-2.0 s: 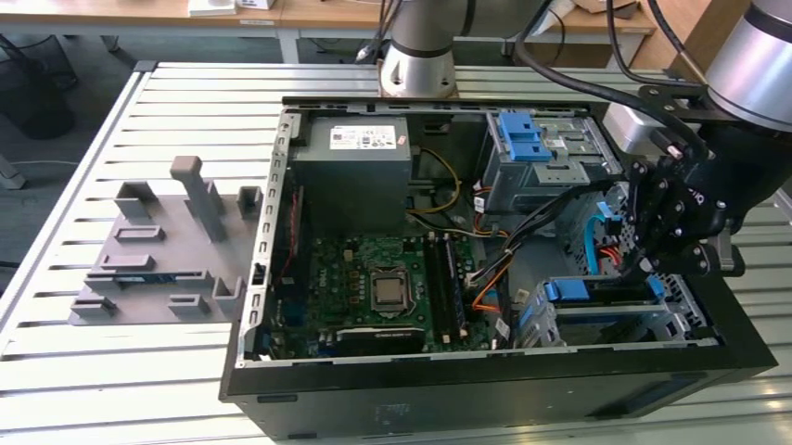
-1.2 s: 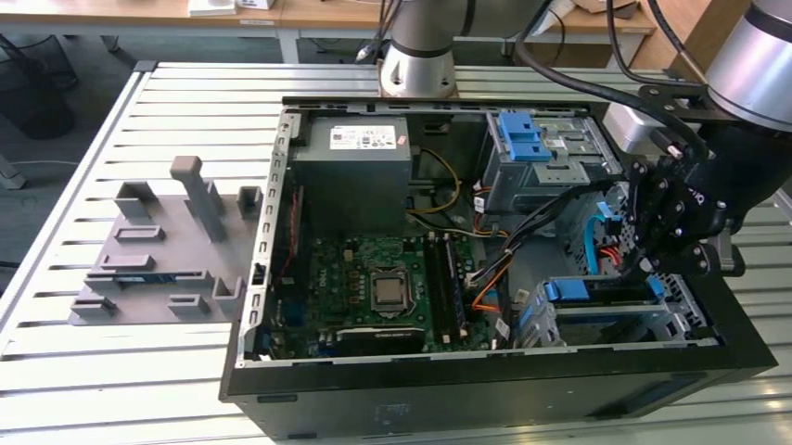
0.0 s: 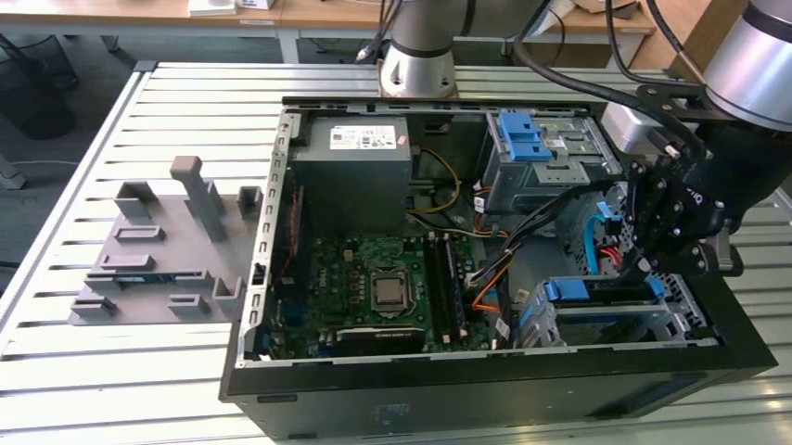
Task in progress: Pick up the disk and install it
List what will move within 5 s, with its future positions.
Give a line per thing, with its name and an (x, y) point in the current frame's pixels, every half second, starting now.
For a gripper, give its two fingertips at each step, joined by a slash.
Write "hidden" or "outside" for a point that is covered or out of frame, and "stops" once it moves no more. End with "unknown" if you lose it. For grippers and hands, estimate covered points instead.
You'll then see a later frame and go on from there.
gripper: (633, 275)/(633, 275) (635, 272)/(636, 272) (637, 269)/(638, 270) (641, 266)/(641, 266) (645, 261)/(645, 262) (650, 256)/(650, 256) (653, 252)/(653, 253) (649, 252)/(650, 253) (650, 249)/(651, 250) (647, 247)/(648, 247) (636, 247)/(636, 248)

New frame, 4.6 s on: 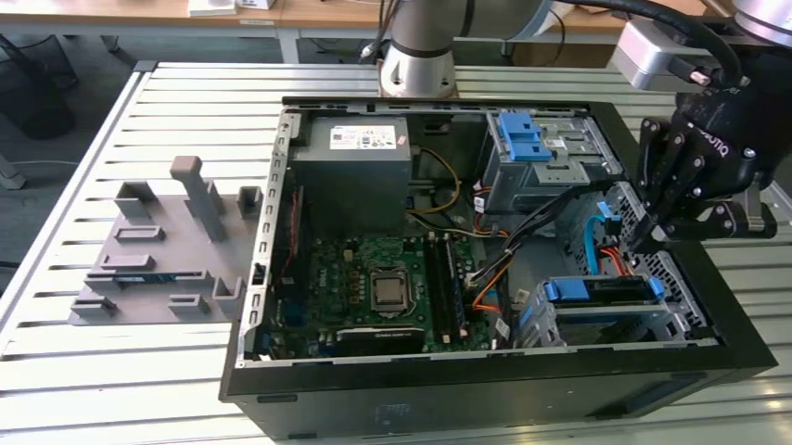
gripper: (645, 247)/(645, 247) (634, 247)/(634, 248) (633, 246)/(633, 246) (632, 242)/(632, 242) (629, 235)/(629, 235) (627, 230)/(627, 231) (624, 226)/(624, 227) (620, 223)/(620, 224) stops

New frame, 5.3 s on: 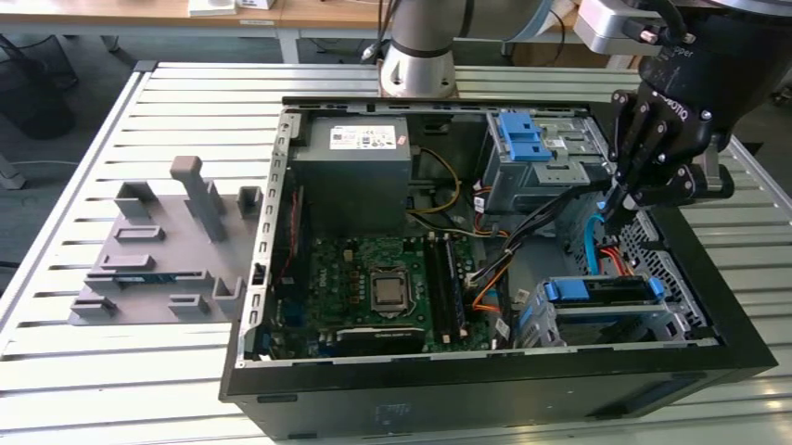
gripper: (616, 219)/(616, 219) (614, 215)/(619, 224) (613, 213)/(620, 226) (610, 212)/(620, 230) (607, 215)/(617, 232) (605, 218)/(614, 236) (604, 224)/(610, 235) (604, 230)/(607, 235) stops

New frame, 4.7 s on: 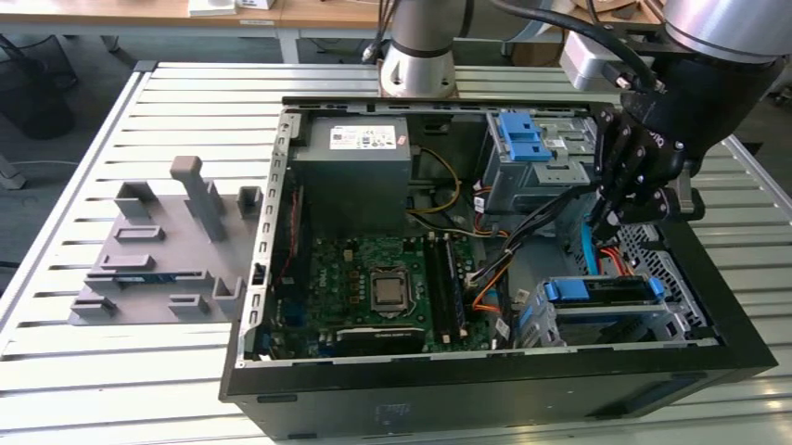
gripper: (600, 227)/(602, 232) (600, 233)/(602, 238) (602, 244)/(604, 249) (603, 252)/(605, 258) (603, 258)/(605, 263) (603, 260)/(605, 265) (601, 259)/(603, 265) (601, 264)/(603, 270) (603, 268)/(605, 274) stops

